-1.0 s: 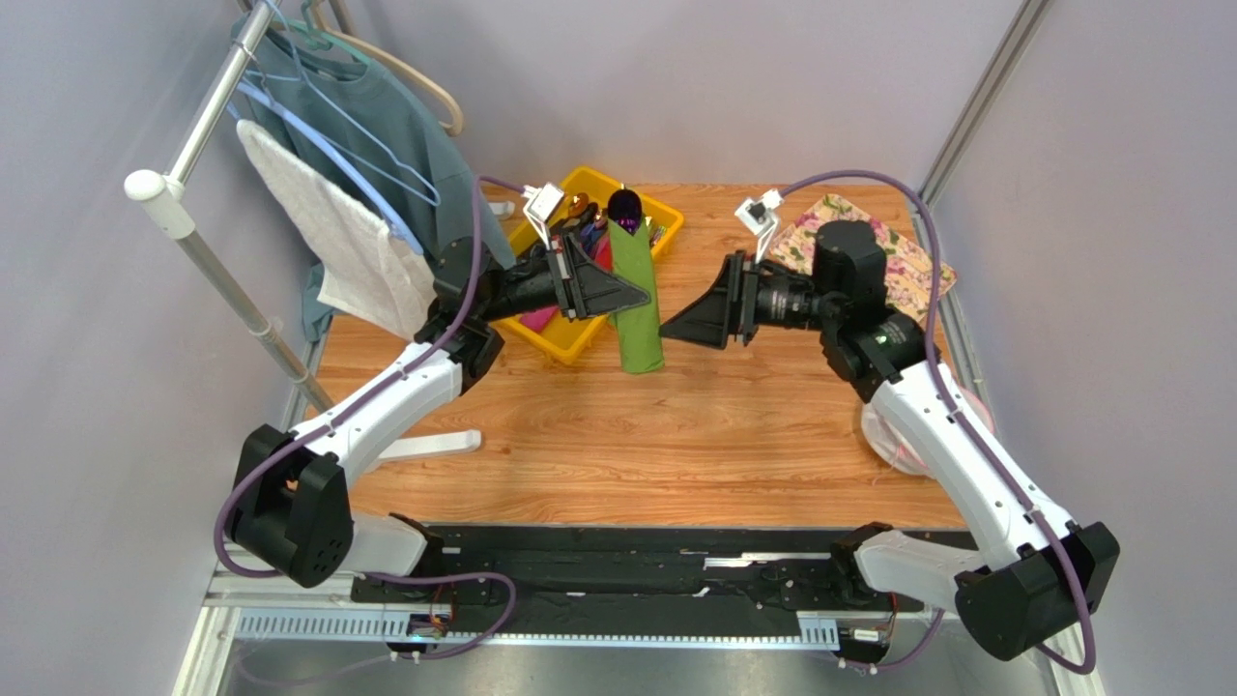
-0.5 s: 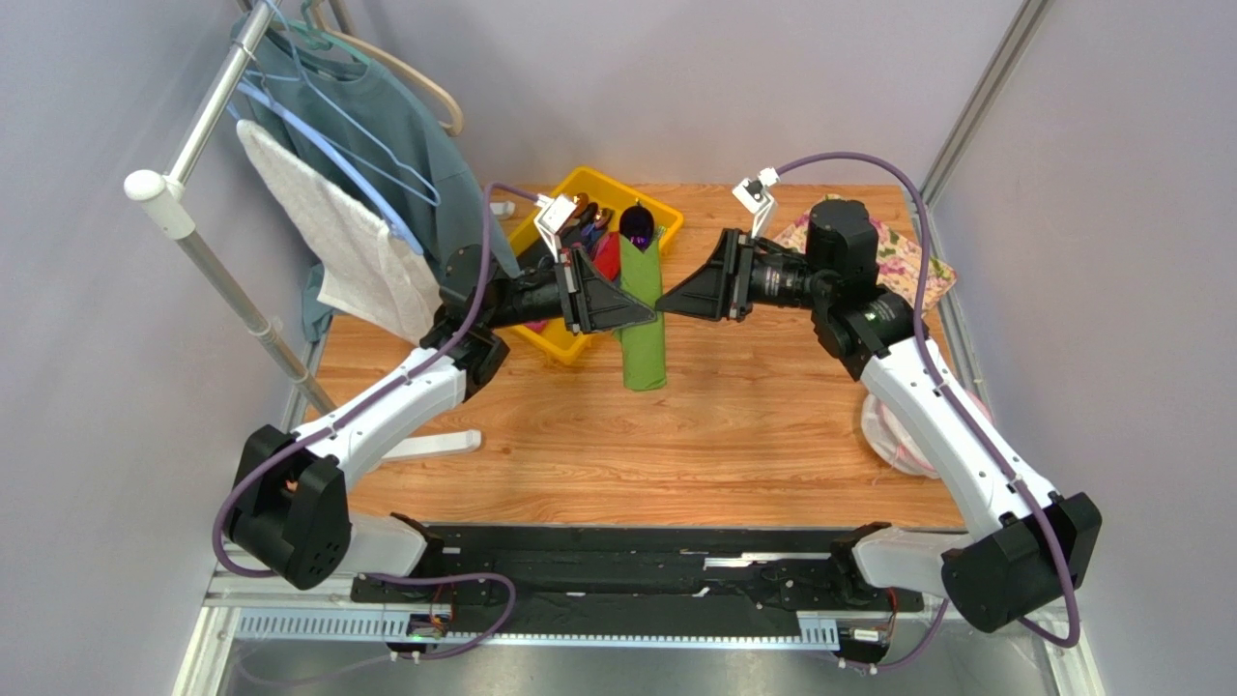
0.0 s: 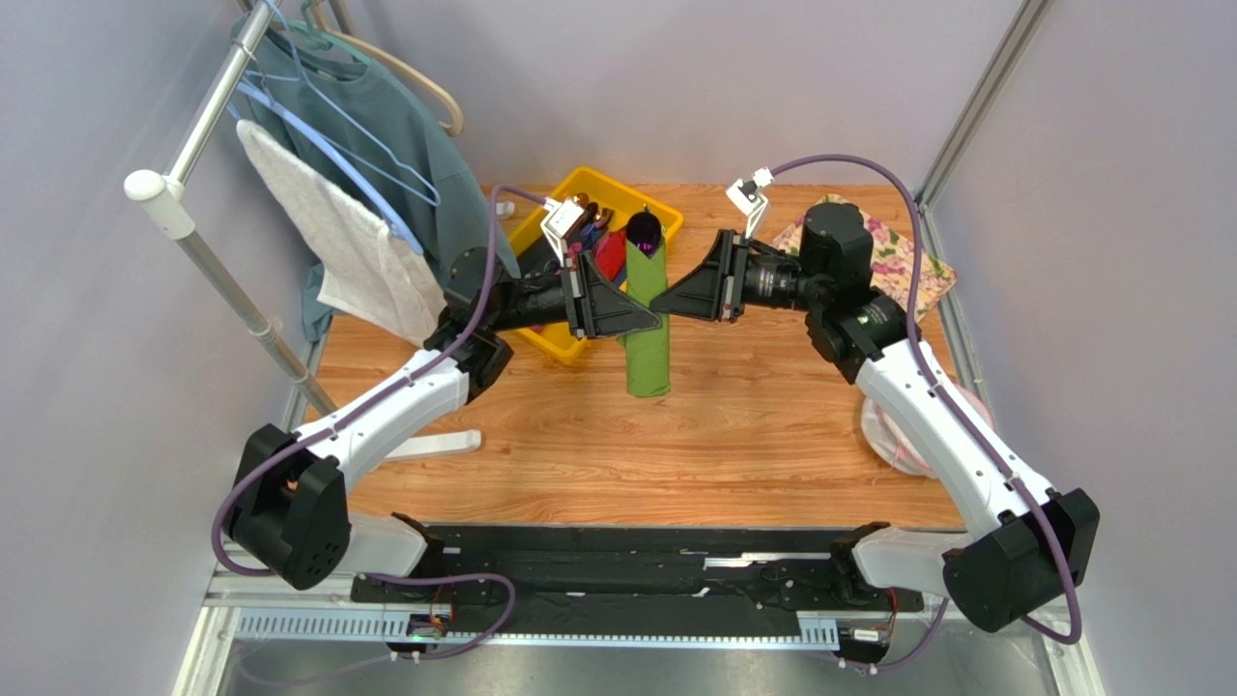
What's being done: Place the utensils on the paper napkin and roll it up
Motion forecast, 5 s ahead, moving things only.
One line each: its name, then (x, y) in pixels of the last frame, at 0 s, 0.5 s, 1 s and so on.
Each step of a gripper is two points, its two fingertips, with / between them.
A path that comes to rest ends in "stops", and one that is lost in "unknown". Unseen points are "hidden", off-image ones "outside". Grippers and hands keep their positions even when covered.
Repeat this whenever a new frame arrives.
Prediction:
green napkin roll with utensils: (647, 309) (647, 309) (646, 312) (646, 311) (647, 310) (649, 308) (629, 280) (581, 266) (584, 289) (587, 301) (588, 305)
robot's left gripper: (661, 319)/(661, 319) (661, 320)/(661, 320) (661, 324)/(661, 325) (660, 326)/(661, 328) (659, 327)/(660, 328) (659, 327)/(659, 327) (633, 297)/(633, 297) (584, 280)/(584, 280) (581, 308)/(581, 308) (587, 320)/(587, 320) (583, 321)/(588, 323)
robot's right gripper: (650, 304)/(654, 303) (651, 303)/(651, 303) (651, 305)/(651, 305) (650, 304)/(650, 304) (650, 301)/(650, 301) (654, 305)/(665, 303) (705, 283)/(732, 286) (708, 292)/(734, 298) (704, 294)/(729, 302) stops

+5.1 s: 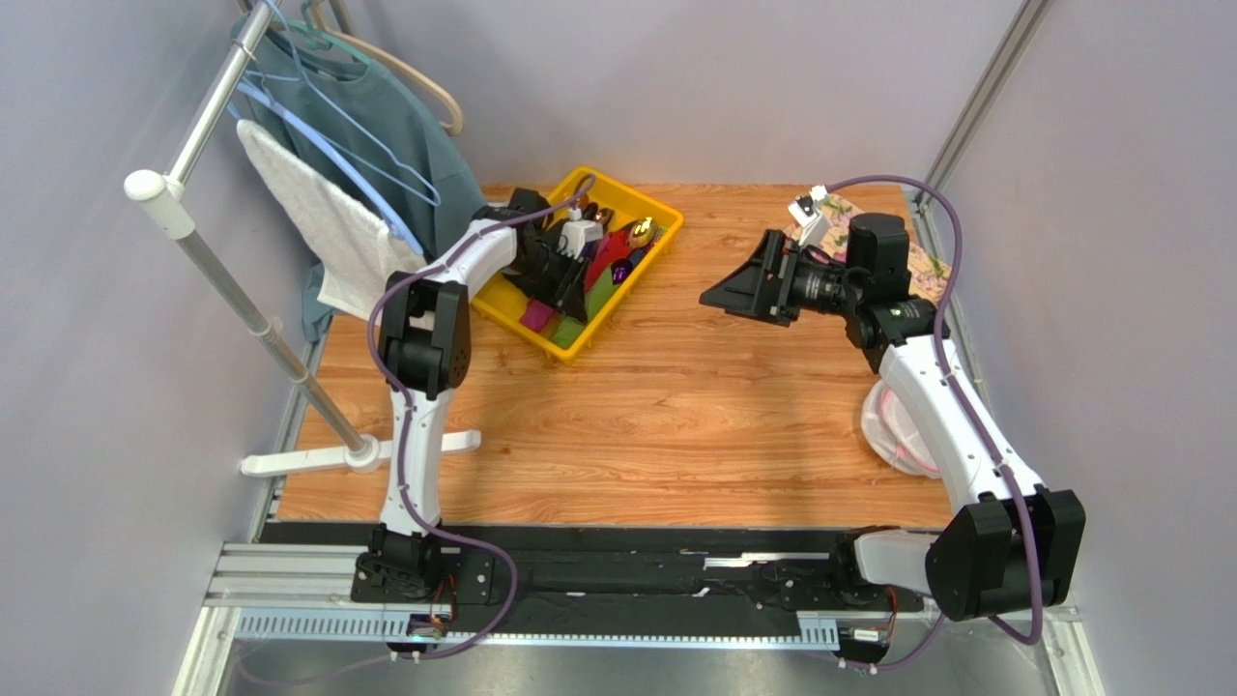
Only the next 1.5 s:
robot's left gripper: (581, 319)/(587, 322) (569, 295)/(581, 300) (576, 254)/(609, 283) (582, 250)/(619, 286)
robot's right gripper: (702, 297)/(725, 307) (702, 297)/(724, 307) (706, 302)/(734, 308) (747, 332)/(792, 336)

